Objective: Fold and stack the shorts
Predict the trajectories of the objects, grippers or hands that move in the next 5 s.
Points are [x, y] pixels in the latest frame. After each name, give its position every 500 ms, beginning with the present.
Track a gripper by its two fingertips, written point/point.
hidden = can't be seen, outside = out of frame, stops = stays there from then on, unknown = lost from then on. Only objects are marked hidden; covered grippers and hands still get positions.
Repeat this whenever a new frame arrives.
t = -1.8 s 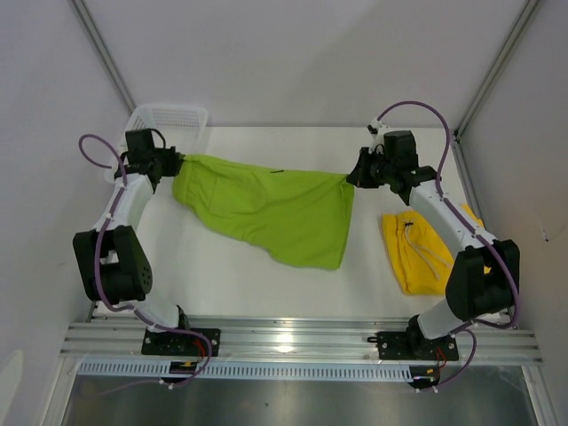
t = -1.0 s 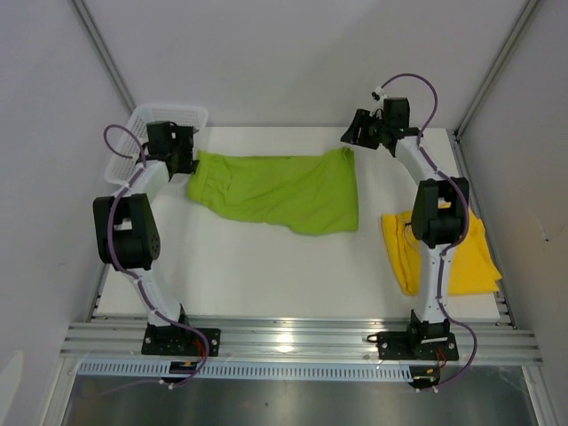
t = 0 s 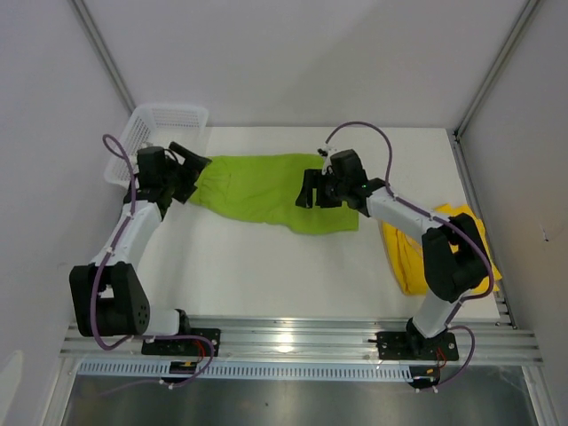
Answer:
lime green shorts: [278, 190] [278, 190] [287, 200] [296, 211] [306, 221] [307, 222] stops
robot's left gripper: [197, 186]/[210, 162] [195, 192]/[210, 169] [199, 200]/[217, 179] [206, 225]/[226, 205] [190, 222]/[207, 201] [184, 230]/[201, 208] [185, 235]/[203, 213] [198, 238]/[216, 218] [216, 241]/[232, 222] [220, 238]/[233, 219] [225, 230]/[233, 210]
robot's right gripper: [298, 203]/[317, 202] [280, 210]/[287, 211] [298, 240]/[305, 240] [299, 218]/[310, 219] [231, 210]/[236, 211] [213, 216]/[218, 218] [219, 219]/[224, 221] [237, 202]/[245, 204] [262, 213]/[270, 215] stops

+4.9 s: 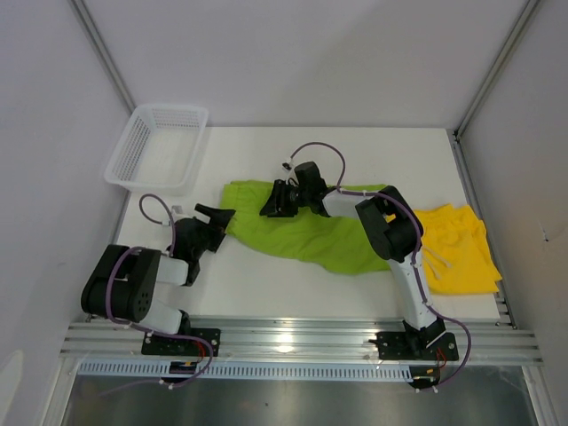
lime green shorts: [311, 224] [311, 226] [311, 231] [311, 233] [307, 238] [304, 236] [301, 232] [305, 227] [312, 226] [316, 225] [305, 225]
robot's left gripper: [225, 231]/[233, 211] [224, 226]/[233, 207] [225, 217]/[232, 207] [232, 204]/[234, 203] [228, 208]/[230, 207] [222, 206]/[224, 206] [224, 209]/[227, 209] [240, 213]/[242, 214] [250, 210]/[252, 210] [259, 203]/[261, 204] [254, 202]/[257, 203]
robot's right gripper: [261, 215]/[268, 216] [261, 216]/[268, 217] [260, 216]/[267, 217] [257, 218]/[264, 218] [248, 221]/[256, 221] [278, 204]/[279, 204] [279, 205]/[279, 205] [275, 201]/[280, 203] [329, 178]/[337, 180] [340, 221]/[348, 222] [326, 236]/[335, 236]

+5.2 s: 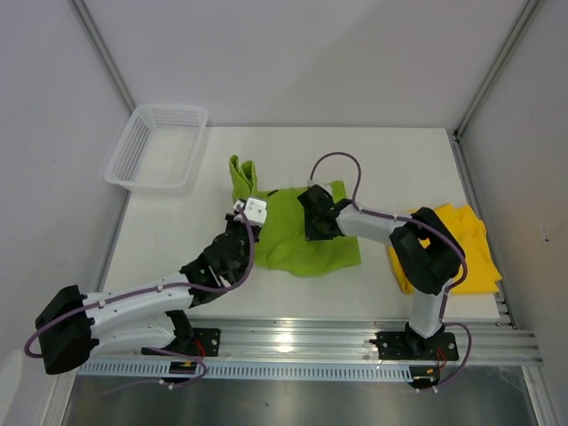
lime green shorts: [297, 225] [274, 237] [275, 238] [279, 239] stops
robot's left gripper: [248, 202]/[251, 203] [240, 210]/[242, 211] [251, 216]/[253, 217] [264, 218]/[266, 219] [278, 224]/[280, 225] [303, 227]/[305, 228] [295, 227]/[322, 243] [263, 205]/[294, 214] [262, 220]/[290, 230] [265, 226]/[292, 237] [264, 228]/[291, 239]
robot's right gripper: [310, 238]/[318, 237] [279, 244]/[289, 244] [321, 227]/[331, 229] [324, 239]/[334, 241] [322, 239]/[330, 241] [319, 238]/[326, 239] [323, 235]/[333, 237] [341, 231]/[355, 236] [319, 231]/[334, 239] [310, 238]/[323, 246] [306, 235]/[306, 235]

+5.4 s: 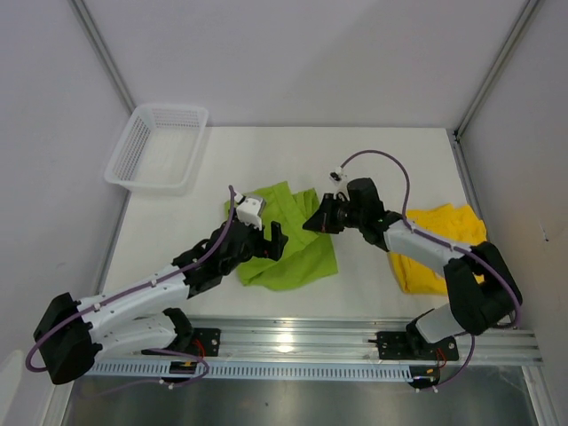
lime green shorts: [281, 237] [286, 243] [280, 251] [274, 257] [271, 260] [271, 260] [271, 258] stops
robot's left gripper: [259, 227]/[286, 237] [258, 228]/[286, 236] [264, 210]/[292, 216] [268, 211]/[294, 218] [272, 211]/[299, 219] [278, 207]/[305, 215] [283, 209]/[309, 216] [284, 212]/[308, 219] [287, 220]/[295, 222] [292, 220]/[295, 221] [294, 226]/[297, 228]
robot's right gripper: [306, 226]/[306, 226] [316, 249]/[321, 249] [304, 270]/[308, 270] [286, 283]/[303, 282] [307, 252]/[322, 255] [305, 246]/[314, 249] [307, 243]/[308, 243] stops

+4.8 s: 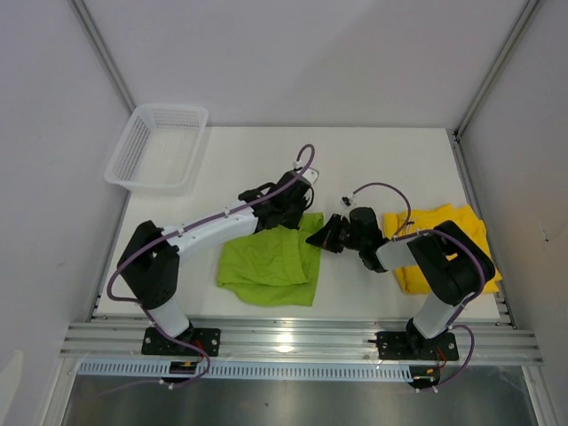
robot's left gripper: [293, 218]/[296, 219] [295, 236]/[301, 239] [289, 237]/[313, 250] [289, 218]/[317, 228] [270, 220]/[298, 227] [262, 217]/[289, 221] [263, 224]/[288, 228] [264, 228]/[289, 232] [266, 228]/[291, 231] [264, 226]/[289, 229] [268, 200]/[294, 203]
robot's right gripper: [308, 239]/[308, 239] [307, 236]/[307, 236] [308, 234]/[308, 234] [304, 228]/[313, 234] [308, 219]/[319, 225] [301, 240]/[310, 244] [286, 251]/[294, 251] [285, 256]/[285, 256] [293, 267]/[293, 267] [283, 265]/[290, 267] [305, 263]/[315, 266]

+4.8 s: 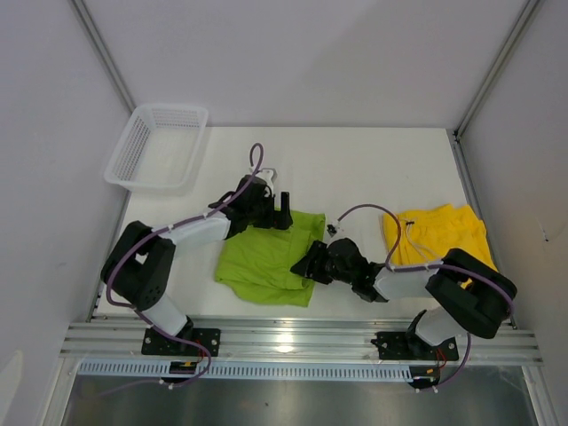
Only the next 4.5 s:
lime green shorts: [271, 255] [275, 254] [275, 254] [276, 252] [281, 244] [291, 232] [291, 232] [291, 232] [290, 231] [295, 223]
robot's left gripper: [265, 219]/[291, 221] [263, 196]/[290, 198] [248, 214]/[273, 213] [258, 224]/[281, 220] [255, 231]/[278, 227] [259, 231]/[284, 227] [243, 200]/[270, 199] [246, 209]/[270, 209] stops
robot's right gripper: [292, 268]/[302, 271] [308, 250]/[314, 252] [290, 243]/[290, 243] [297, 243]/[297, 243] [297, 225]/[297, 225] [300, 190]/[319, 195] [327, 257]/[349, 264] [317, 252]/[337, 262] [312, 242]/[324, 248] [334, 226]/[334, 226]

